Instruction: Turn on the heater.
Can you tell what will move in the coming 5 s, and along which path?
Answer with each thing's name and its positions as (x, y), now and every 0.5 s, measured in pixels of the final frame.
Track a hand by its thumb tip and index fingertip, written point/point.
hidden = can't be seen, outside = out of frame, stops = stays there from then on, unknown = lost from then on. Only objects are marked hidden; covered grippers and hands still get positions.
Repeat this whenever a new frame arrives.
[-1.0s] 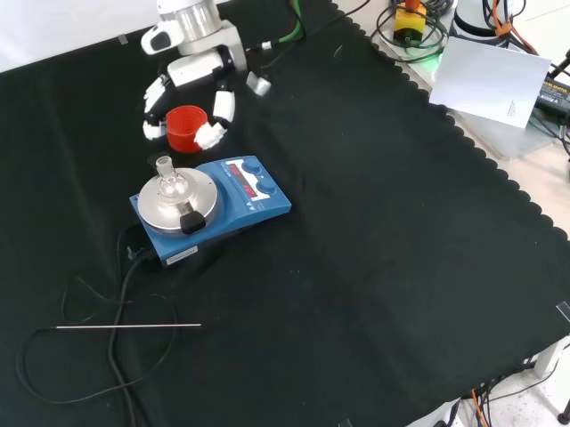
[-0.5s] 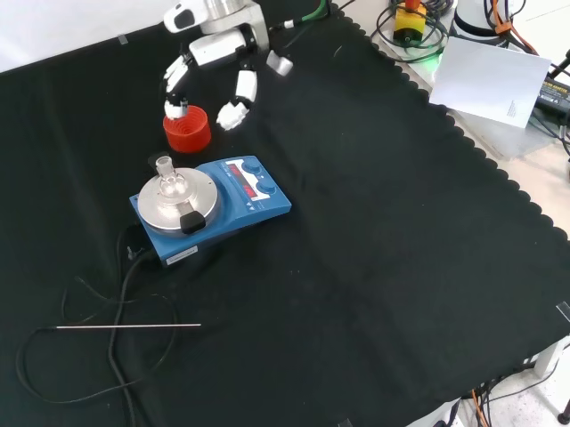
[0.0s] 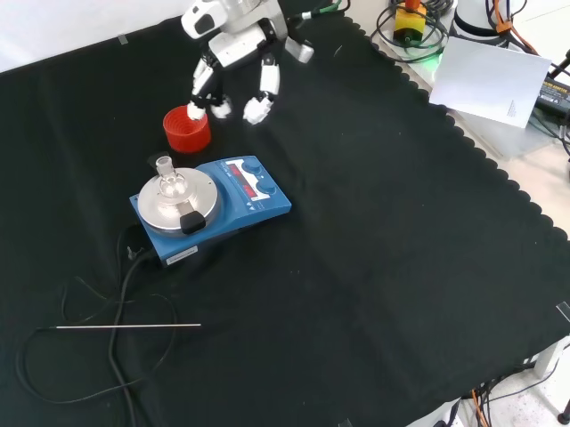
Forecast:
white and black robot hand: (252, 117)/(196, 115) (275, 115)/(219, 119) (286, 118)/(239, 135) (295, 122)/(255, 149) (302, 129)/(263, 160) (306, 135)/(270, 170) (307, 139)/(271, 174) (307, 143)/(272, 179) stops

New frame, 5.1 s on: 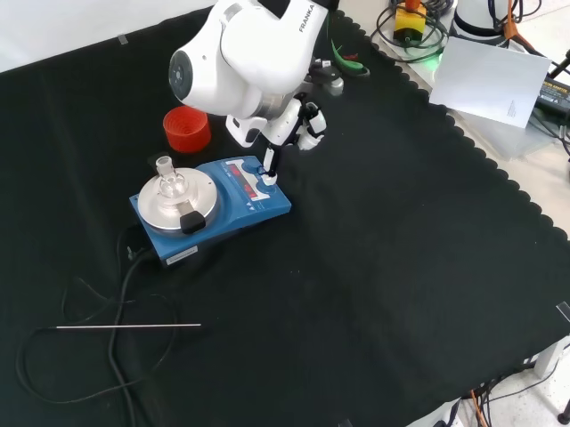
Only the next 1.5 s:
white and black robot hand: (303, 145)/(269, 181) (299, 135)/(264, 172) (298, 133)/(262, 169) (297, 132)/(261, 167)

